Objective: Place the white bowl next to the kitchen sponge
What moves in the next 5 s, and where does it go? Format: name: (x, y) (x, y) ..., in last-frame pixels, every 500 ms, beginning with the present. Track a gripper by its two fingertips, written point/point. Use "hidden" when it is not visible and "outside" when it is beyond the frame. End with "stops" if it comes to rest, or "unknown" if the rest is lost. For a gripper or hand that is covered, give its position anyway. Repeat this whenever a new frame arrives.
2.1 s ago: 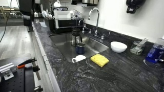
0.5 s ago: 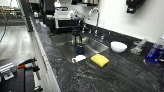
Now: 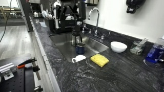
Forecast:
gripper: (78, 31)/(64, 29) (90, 31)/(72, 29) (91, 30)/(73, 29) (98, 34)/(81, 33) (109, 35)/(97, 36) (111, 37)/(101, 38) (113, 31)/(105, 36) (113, 31)/(107, 39) (115, 32)/(108, 40) (116, 38)/(108, 46) (117, 46)/(108, 54)

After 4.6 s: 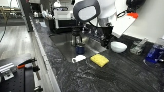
white bowl: (119, 47) (119, 47) (119, 47) (119, 47) (120, 47) (121, 47) (121, 43) (119, 45) (119, 48) (122, 55) (125, 63)
gripper: (115, 40)/(108, 48) (117, 47)/(109, 55) (120, 43)/(111, 51) (117, 44)/(108, 51) (116, 44)/(110, 49) (115, 47)/(113, 48) (115, 45)/(114, 46) (109, 47)/(108, 47) (111, 46)/(110, 47) (114, 51)/(112, 52) (111, 60)/(110, 61)

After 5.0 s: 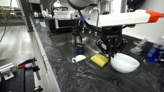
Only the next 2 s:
white bowl: (125, 63) (125, 67) (125, 70) stops
gripper: (111, 60)/(110, 61) (111, 66)/(109, 66) (115, 65)/(109, 65) (123, 58)/(108, 59) (120, 39)/(103, 40)

